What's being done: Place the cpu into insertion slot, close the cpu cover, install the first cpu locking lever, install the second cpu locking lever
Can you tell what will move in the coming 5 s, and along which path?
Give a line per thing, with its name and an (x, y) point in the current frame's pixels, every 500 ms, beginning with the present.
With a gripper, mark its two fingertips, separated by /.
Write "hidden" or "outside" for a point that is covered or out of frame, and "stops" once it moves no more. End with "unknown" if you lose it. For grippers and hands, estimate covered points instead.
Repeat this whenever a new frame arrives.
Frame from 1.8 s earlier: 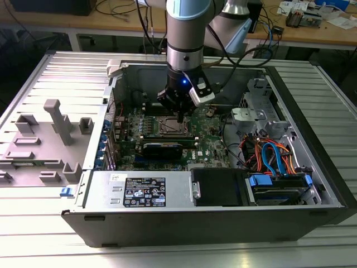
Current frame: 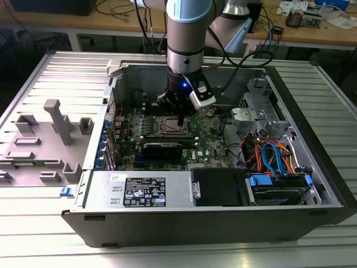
gripper: (181, 123)/(180, 123) (181, 123)/(180, 123) (181, 122)/(180, 122) (181, 123)/(181, 123) (181, 124)/(181, 124) (181, 122)/(181, 122) (180, 125)/(180, 125) (179, 127)/(178, 127) (176, 130)/(176, 130) stops

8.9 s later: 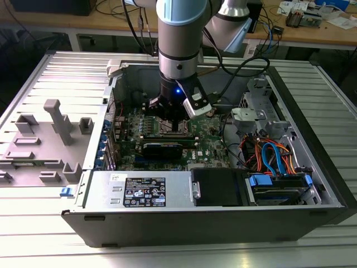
gripper: (175, 128)/(175, 128) (175, 128)/(175, 128) (175, 128)/(175, 128) (174, 128)/(174, 128) (171, 129)/(171, 129) (170, 129)/(170, 129) stops

